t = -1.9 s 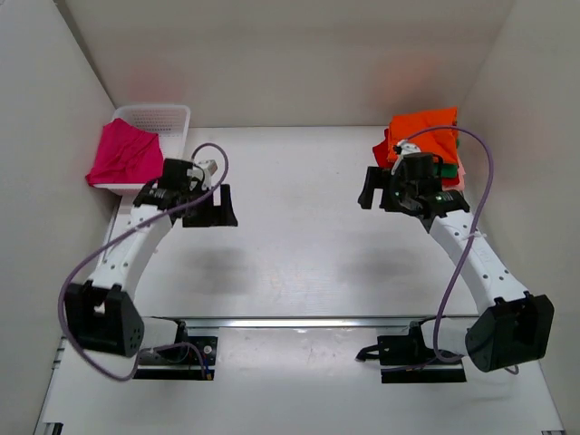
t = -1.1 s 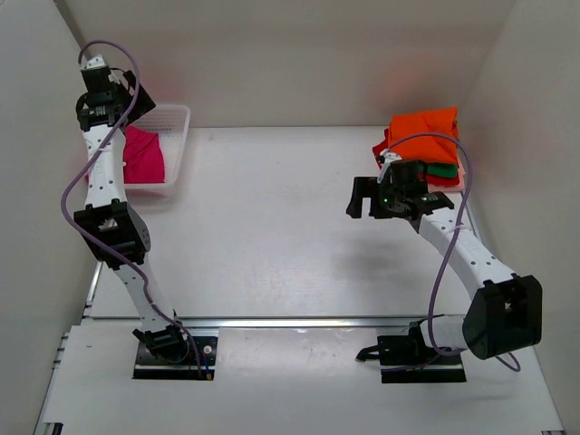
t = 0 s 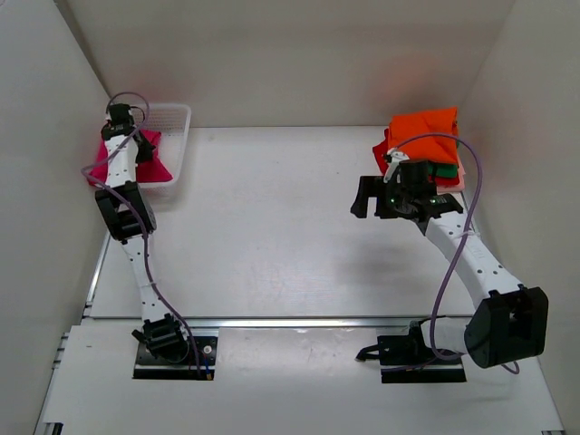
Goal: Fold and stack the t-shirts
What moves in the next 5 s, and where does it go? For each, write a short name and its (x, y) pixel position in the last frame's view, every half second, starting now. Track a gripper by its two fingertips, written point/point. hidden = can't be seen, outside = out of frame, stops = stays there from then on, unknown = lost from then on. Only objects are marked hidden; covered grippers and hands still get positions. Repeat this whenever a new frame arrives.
magenta t-shirt: (129, 160) (206, 104) (274, 235) (276, 242) (276, 242) (276, 242) (276, 242) (275, 241) (263, 237) (255, 236) (257, 241)
robot's left gripper: (150, 155)/(150, 155) (177, 51)/(177, 51) (237, 191)/(242, 188) (224, 227)/(240, 221) (215, 260)/(231, 254) (261, 275)/(276, 272) (283, 279)/(283, 279) (257, 246)/(257, 246) (220, 191)/(220, 191) (190, 179)/(190, 179) (188, 189)/(188, 189)
robot's right gripper: (352, 209)/(379, 208) (366, 219)/(394, 220) (364, 228)/(391, 228) (334, 255)/(359, 250) (333, 254)/(338, 252) (334, 253)/(343, 251) (344, 240)/(359, 240) (350, 246)/(369, 247) (341, 250)/(357, 253) (348, 241)/(360, 246) (321, 198)/(333, 202)

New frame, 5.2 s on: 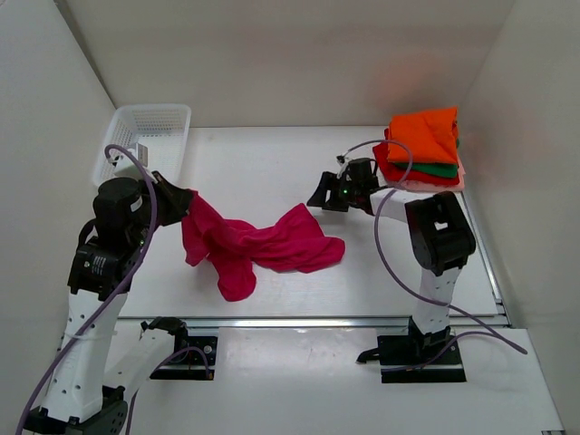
magenta t-shirt: (259, 244) (260, 244) (261, 245) (248, 168) (234, 181) (277, 253) (292, 232) (292, 187) stops
robot's left gripper: (190, 193)/(190, 193) (193, 195)/(193, 195) (192, 196)/(192, 196) (130, 56)/(130, 56) (55, 135)/(55, 135) (155, 110)/(155, 110) (223, 118)/(223, 118) (212, 134)/(235, 124) (223, 237)/(249, 232) (230, 266)/(255, 258) (250, 269)/(250, 269)
robot's right gripper: (309, 203)/(321, 206) (299, 204)/(305, 205) (304, 209)/(304, 209) (408, 88)/(408, 88) (440, 147)/(440, 147) (442, 134)/(442, 134) (376, 142)/(376, 142) (377, 151)/(402, 154) (369, 197)/(394, 200) (374, 212)/(397, 220) (384, 212)/(384, 212)

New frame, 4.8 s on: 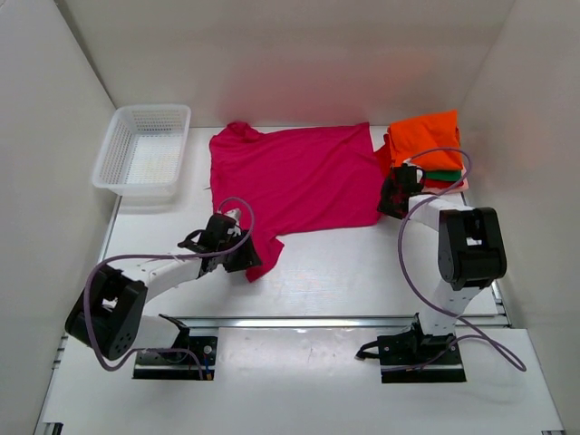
magenta t-shirt: (292, 187) (293, 183) (286, 165) (278, 186) (272, 114) (285, 156) (290, 221) (287, 233) (285, 227) stops
robot's left gripper: (249, 266)/(262, 263) (237, 227)/(237, 227) (154, 89)/(154, 89) (177, 80)/(177, 80) (139, 46)/(139, 46) (205, 168)/(205, 168) (223, 266)/(223, 266) (216, 238)/(216, 238) (205, 220)/(205, 220) (203, 216)/(203, 216) (196, 209)/(213, 203)
robot's right gripper: (382, 208)/(387, 210) (386, 200)/(386, 200) (444, 114)/(444, 114) (393, 102)/(393, 102) (403, 62)/(403, 62) (395, 178)/(395, 178) (376, 272)/(376, 272) (383, 270)/(383, 270) (383, 257)/(383, 257) (385, 252)/(385, 252) (376, 236)/(388, 241)

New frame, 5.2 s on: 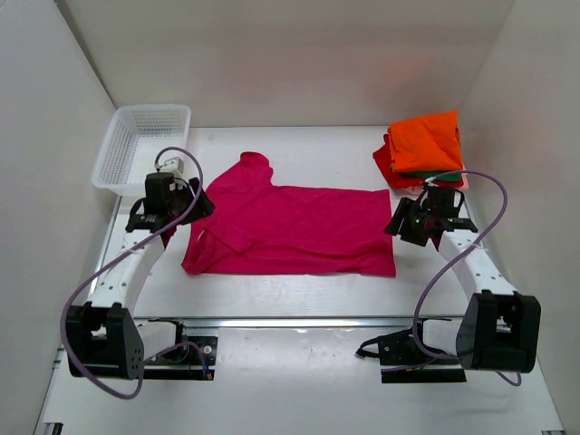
robot's left gripper: (195, 211)/(214, 205) (200, 267)/(221, 262) (198, 263)/(200, 263) (197, 262)/(197, 262) (201, 267)/(213, 264) (198, 192)/(210, 188) (223, 156)/(230, 153) (235, 150)/(244, 147) (238, 160)/(246, 158) (241, 156)/(241, 156) (236, 153)/(236, 153)
robot's right gripper: (386, 231)/(399, 236) (376, 260)/(390, 266) (386, 272)/(386, 272) (404, 273)/(404, 273) (401, 270)/(401, 270) (390, 226)/(392, 227) (377, 200)/(378, 200) (374, 198)/(377, 199) (378, 187)/(388, 190) (375, 189)/(385, 192) (381, 190)/(381, 190)

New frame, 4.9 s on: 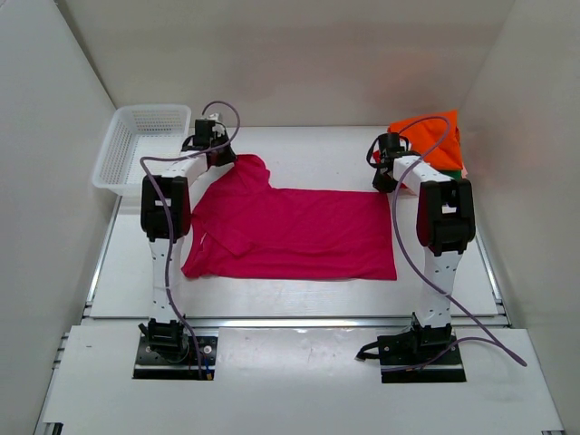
magenta t-shirt: (285, 229) (285, 226) (285, 230) (285, 239) (285, 240) (285, 240) (285, 240) (287, 235) (288, 236) (288, 244) (288, 245)
robot's left gripper: (237, 156)/(237, 156) (233, 139)/(233, 139) (225, 158)/(225, 158) (219, 194)/(219, 194) (223, 203)/(223, 203) (222, 203)/(222, 203) (220, 198)/(220, 198) (213, 165)/(213, 165) (209, 180)/(209, 180) (206, 211)/(206, 211) (214, 231)/(214, 231)
robot's right gripper: (382, 190)/(382, 190) (382, 186)/(382, 186) (385, 197)/(385, 197) (385, 217)/(387, 217) (371, 202)/(378, 204) (373, 204)/(376, 205) (373, 209)/(373, 209) (383, 190)/(383, 190) (391, 203)/(391, 203) (389, 228)/(389, 228) (393, 233)/(393, 233)

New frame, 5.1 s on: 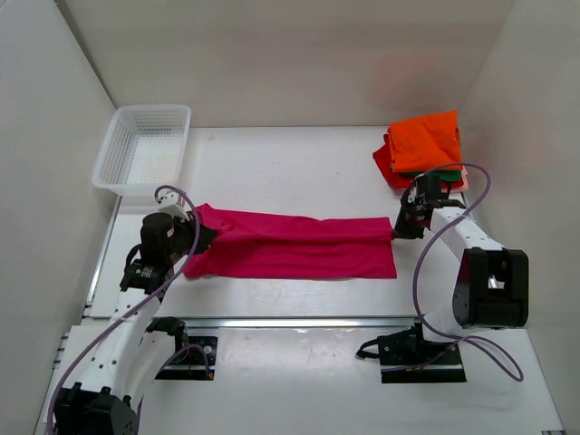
magenta t-shirt: (288, 246) (288, 246) (288, 247) (291, 244) (293, 229) (280, 230) stops
robot's left gripper: (215, 232)/(215, 232) (216, 252)/(223, 250) (218, 229)/(222, 227) (237, 234)/(242, 232) (277, 163)/(281, 162) (288, 160)/(291, 158) (274, 136)/(282, 133) (240, 286)/(249, 284) (237, 302)/(248, 299) (250, 311)/(259, 309) (249, 318)/(249, 318)
robot's right gripper: (393, 234)/(393, 234) (390, 237)/(392, 238) (373, 220)/(380, 221) (359, 243)/(365, 243) (320, 282)/(325, 283) (281, 297)/(287, 296) (294, 261)/(311, 256) (322, 303)/(335, 302) (307, 308)/(316, 308) (308, 309)/(311, 309) (311, 318)/(311, 318)

